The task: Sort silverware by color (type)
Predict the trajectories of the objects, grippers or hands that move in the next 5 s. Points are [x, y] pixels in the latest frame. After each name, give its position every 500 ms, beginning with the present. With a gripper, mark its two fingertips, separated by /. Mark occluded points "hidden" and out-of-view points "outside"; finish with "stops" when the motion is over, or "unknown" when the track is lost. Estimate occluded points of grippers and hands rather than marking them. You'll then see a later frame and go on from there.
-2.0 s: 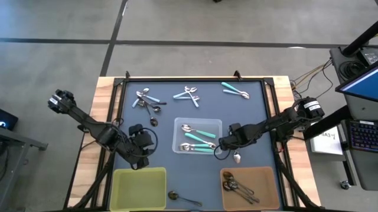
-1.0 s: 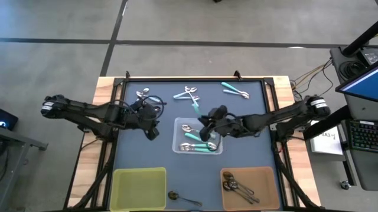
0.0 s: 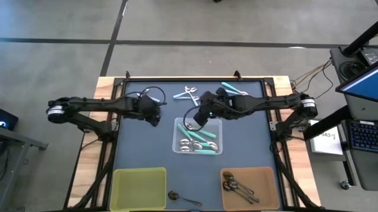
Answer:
dark metal spoon: [150, 114] [150, 114] [151, 114] [151, 114] [152, 111] [159, 106] [164, 107] [169, 109] [176, 108] [179, 106] [181, 105]
robot's left gripper: [146, 112]/[150, 114] [147, 112]/[151, 113] [149, 113]/[153, 113] [149, 115]/[151, 115] [151, 115]/[151, 115] [163, 105]/[163, 105] [166, 112]/[166, 112] [169, 108]/[169, 108] [179, 108]/[179, 108] [182, 106]/[182, 106] [183, 106]/[183, 106]
robot's right gripper: [199, 105]/[204, 100] [205, 104]/[209, 99] [209, 102]/[213, 97] [211, 102]/[214, 97] [219, 98]/[222, 93] [204, 101]/[208, 97] [183, 102]/[185, 98] [179, 101]/[181, 96] [179, 99]/[181, 94] stops

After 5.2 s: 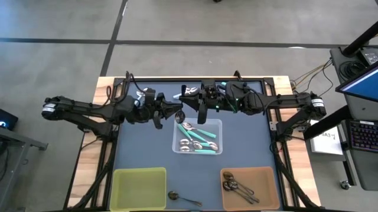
dark metal spoon: [181, 105] [193, 105] [222, 148] [246, 184] [252, 185] stops
robot's left gripper: [182, 106]/[182, 106] [178, 105]/[178, 105] [169, 106]/[169, 106] [162, 104]/[162, 104] [159, 100]/[160, 102] [150, 92]/[152, 93] [150, 96]/[152, 97] [154, 89]/[156, 90] [149, 90]/[151, 91] [149, 92]/[151, 92] [147, 95]/[148, 97]
robot's right gripper: [180, 96]/[180, 96] [193, 100]/[193, 100] [225, 147]/[225, 147] [239, 176]/[239, 175] [239, 175]/[242, 172] [225, 129]/[228, 125] [220, 103]/[222, 101] [218, 96]/[220, 93] [214, 89]/[217, 87] stops

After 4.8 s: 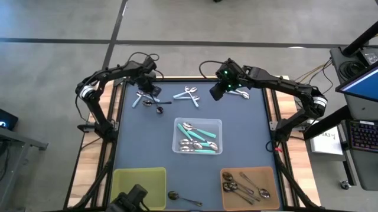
dark metal spoon: [155, 102] [155, 102] [155, 102] [155, 102] [155, 102] [155, 102] hidden hidden hidden [163, 120] [164, 121]
robot's left gripper: [150, 94]/[152, 95] [144, 102]/[146, 103] [142, 104]/[143, 105] [148, 105]/[150, 106] [157, 105]/[157, 105] [160, 108]/[160, 108] [159, 111]/[159, 111] [162, 128]/[162, 128] [161, 129]/[161, 129] [164, 119]/[166, 120] [161, 121]/[165, 122]

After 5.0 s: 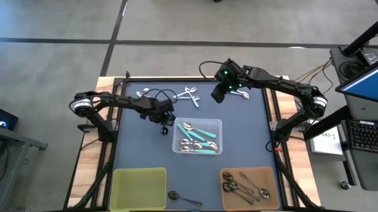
dark metal spoon: [164, 121] [162, 121] [163, 117] [173, 107] [182, 99] [190, 97] [197, 99] [202, 104] [208, 108] [226, 143] [243, 177]
robot's left gripper: [161, 121]/[165, 122] [160, 121]/[161, 122] [162, 119]/[162, 119] [175, 105]/[175, 105] [183, 96]/[183, 96] [194, 94]/[194, 94] [198, 92]/[198, 92] [199, 91]/[199, 91] [197, 98]/[199, 99] [191, 102]/[193, 104] [177, 108]/[178, 110]
robot's right gripper: [214, 89]/[216, 87] [215, 90]/[217, 88] [215, 90]/[217, 88] [203, 95]/[204, 94] [195, 87]/[196, 87] [196, 84]/[198, 84] [197, 83]/[199, 83] [198, 83]/[198, 83] [204, 98]/[204, 98] [228, 147]/[228, 147] [238, 177]/[238, 177]

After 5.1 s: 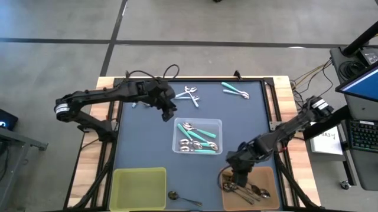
dark metal spoon: [247, 184] [238, 190] [234, 192] stops
light-blue-handled spoon: [185, 93] [185, 93] [185, 93] [185, 93] [185, 93] [185, 93] [185, 93] [184, 93] [184, 92] [183, 89] [173, 92]
robot's left gripper: [176, 107]/[176, 109] [161, 103]/[162, 105] [167, 99]/[168, 102] [176, 95]/[177, 97] [180, 90]/[181, 92] [182, 88]/[184, 91] [189, 80]/[191, 84] [185, 90]/[187, 94] [181, 92]/[183, 95] [182, 90]/[182, 90] [174, 92]/[174, 93]
robot's right gripper: [238, 178]/[238, 178] [233, 181]/[234, 178] [225, 152]/[226, 148] [220, 120]/[221, 116] [219, 108]/[221, 105] [219, 106]/[221, 103] [219, 106]/[221, 103] [219, 106]/[221, 103] [219, 106]/[221, 103] [219, 106]/[221, 103] [222, 110]/[224, 106]

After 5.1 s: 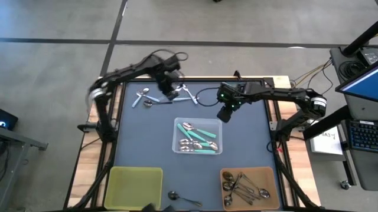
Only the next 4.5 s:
light-blue-handled spoon: [171, 94] [146, 130] [143, 157] [139, 185] stops
robot's left gripper: [169, 95]/[169, 95] [145, 132]/[146, 132] [126, 179]/[126, 179] [127, 181]/[129, 183] [142, 147]/[143, 150] [164, 99]/[166, 100] [171, 97]/[173, 99] [177, 95]/[178, 98] stops
robot's right gripper: [223, 111]/[225, 108] [217, 108]/[219, 105] [212, 105]/[214, 102] [212, 106]/[214, 103] [207, 100]/[209, 97] [205, 97]/[207, 94] stops

